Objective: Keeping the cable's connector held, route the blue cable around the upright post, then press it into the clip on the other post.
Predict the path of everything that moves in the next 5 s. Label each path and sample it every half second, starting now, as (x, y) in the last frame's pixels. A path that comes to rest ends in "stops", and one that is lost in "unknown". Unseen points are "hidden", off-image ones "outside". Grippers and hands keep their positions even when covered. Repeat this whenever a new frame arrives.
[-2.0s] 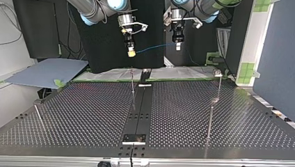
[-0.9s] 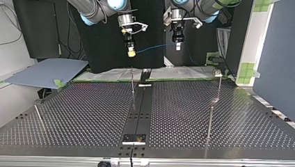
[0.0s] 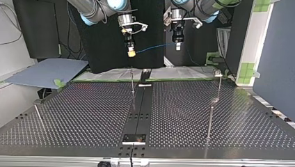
blue cable with connector: (170, 44) (170, 44) (170, 44) (170, 44) (170, 44) (170, 44) (169, 44) (169, 44) (169, 45) (168, 51) (169, 61)
robot's left gripper: (178, 48) (178, 48) (178, 48) (178, 48) (178, 48) (178, 46) (178, 46) (178, 46) (176, 46) (181, 49) (184, 62)
robot's right gripper: (132, 53) (132, 53) (132, 53) (132, 53) (132, 53) (132, 53) (131, 54) (130, 56) (129, 58) (131, 68) (128, 79)

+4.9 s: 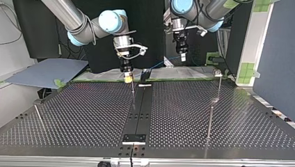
blue cable with connector: (168, 59) (171, 68) (182, 80) (197, 91) (212, 101) (217, 114) (218, 121) (215, 121) (213, 121) (209, 123) (206, 123)
robot's left gripper: (183, 60) (192, 71) (206, 84) (228, 97) (258, 111) (258, 120) (248, 126) (236, 126) (233, 125) (225, 121) (222, 120)
robot's right gripper: (128, 78) (127, 81) (127, 89) (127, 97) (133, 104) (135, 114) (145, 118) (147, 112) (147, 110) (144, 105) (145, 94)

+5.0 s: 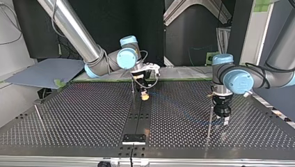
blue cable with connector: (206, 123) (202, 122) (199, 122) (198, 121) (196, 120) (195, 119) (194, 119) (193, 118) stops
robot's left gripper: (222, 120) (219, 116) (219, 116) (219, 116) (219, 116) (220, 116) (221, 116) (221, 115) stops
robot's right gripper: (145, 94) (145, 84) (146, 76) (144, 72) (142, 68) (138, 66) (131, 64) (127, 62) (125, 62) (123, 63) (120, 64)

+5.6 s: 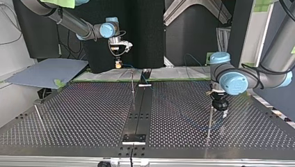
robot's left gripper: (220, 113) (218, 115) (222, 113) (222, 109) (221, 107) (220, 104) (217, 102) (216, 95) (224, 92) (241, 98) (243, 102)

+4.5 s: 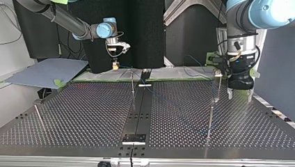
robot's left gripper: (241, 98) (243, 102) (231, 108) (231, 112) (231, 104) (221, 104) (224, 104) (224, 104) (222, 104) (207, 106) (188, 103)

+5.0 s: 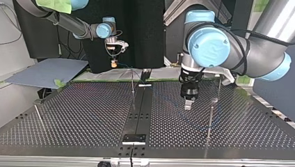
blue cable with connector: (189, 121) (189, 121) (189, 119) (190, 117) (190, 117) (190, 117) (189, 117) (189, 116) stops
robot's left gripper: (188, 103) (179, 112) (182, 114) (191, 114) (192, 113) (190, 115) (187, 116) (185, 113) (181, 104) (177, 95) (170, 92)

